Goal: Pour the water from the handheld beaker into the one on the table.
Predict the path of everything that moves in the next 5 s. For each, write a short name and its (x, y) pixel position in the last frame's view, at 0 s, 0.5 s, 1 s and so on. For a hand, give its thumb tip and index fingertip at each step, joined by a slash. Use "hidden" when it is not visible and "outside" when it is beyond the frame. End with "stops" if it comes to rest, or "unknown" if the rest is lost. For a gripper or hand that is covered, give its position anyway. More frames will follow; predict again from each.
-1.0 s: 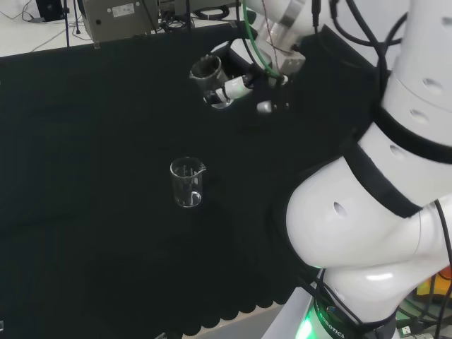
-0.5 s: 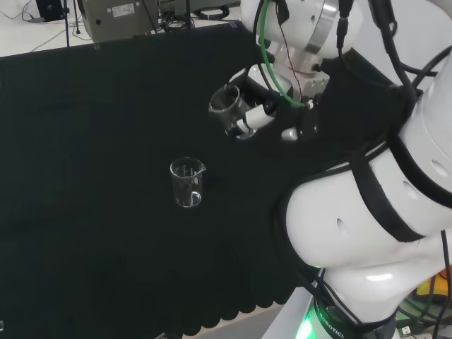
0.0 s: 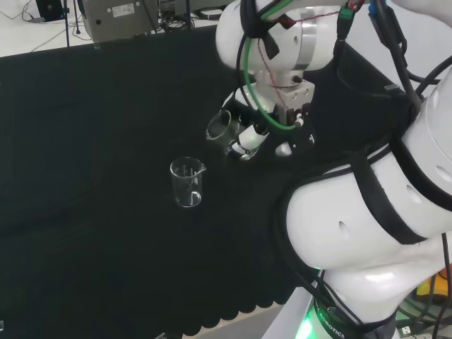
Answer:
clear glass beaker: (232, 136) (224, 142) (217, 148) (216, 148) (214, 148) (213, 148) (211, 147) (209, 146) (206, 146) (203, 146) (200, 147)
white and black robot hand: (231, 153)/(226, 119) (222, 159)/(216, 125) (215, 164)/(208, 130) (214, 165)/(206, 131) (213, 165)/(203, 133) (212, 165)/(201, 133) (210, 165)/(199, 133) (208, 165)/(197, 133) (206, 165)/(195, 133) (204, 166)/(191, 134) (201, 166)/(188, 135)

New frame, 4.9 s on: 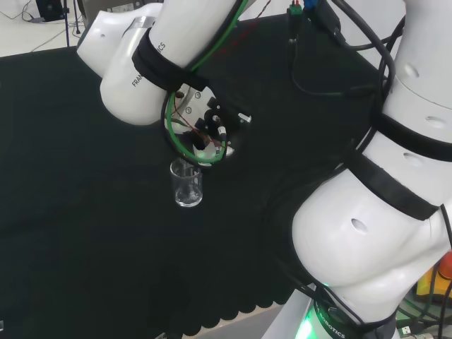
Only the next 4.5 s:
clear glass beaker: (201, 148) (196, 145) (198, 143) (201, 146) (203, 146) (206, 141) (208, 138) (208, 138) (208, 134) (209, 124)
white and black robot hand: (202, 167)/(189, 135) (197, 165)/(184, 133) (200, 162)/(186, 131) (204, 164)/(190, 134) (206, 164)/(192, 134) (208, 160)/(195, 129) (209, 157)/(197, 126) (208, 157)/(198, 126) (208, 152)/(198, 119) (208, 141)/(202, 107)

